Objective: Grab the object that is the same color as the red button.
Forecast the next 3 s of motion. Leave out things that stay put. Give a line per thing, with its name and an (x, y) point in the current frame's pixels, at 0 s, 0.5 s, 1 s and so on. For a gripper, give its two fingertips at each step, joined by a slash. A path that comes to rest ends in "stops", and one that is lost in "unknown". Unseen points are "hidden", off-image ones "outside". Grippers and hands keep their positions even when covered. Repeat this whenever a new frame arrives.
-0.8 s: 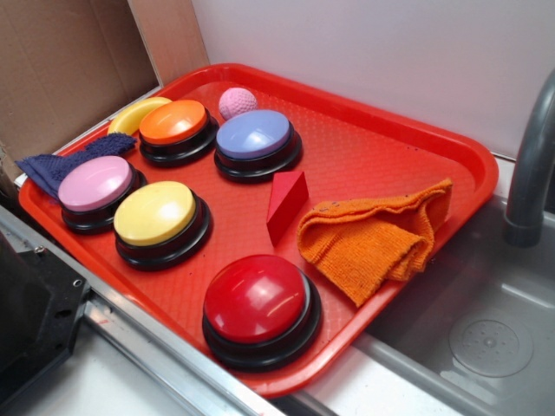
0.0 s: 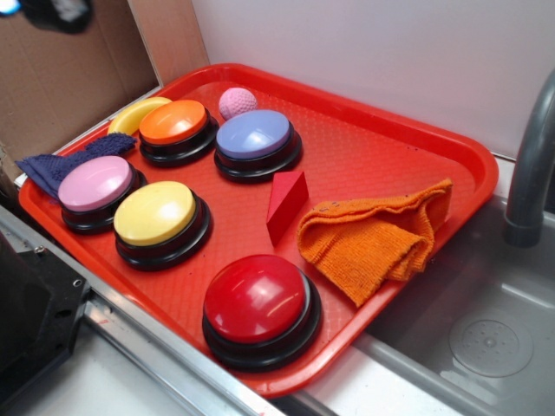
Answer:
red triangular block: (286, 203) (286, 203) (286, 203) (287, 203) (285, 201) (259, 159) (204, 76)
robot's right gripper: (24, 14)/(83, 25) (152, 109)/(228, 99) (241, 183)/(311, 167) (277, 200)/(344, 188) (285, 199)/(333, 191) (272, 175)/(320, 170) (229, 79)/(276, 86)

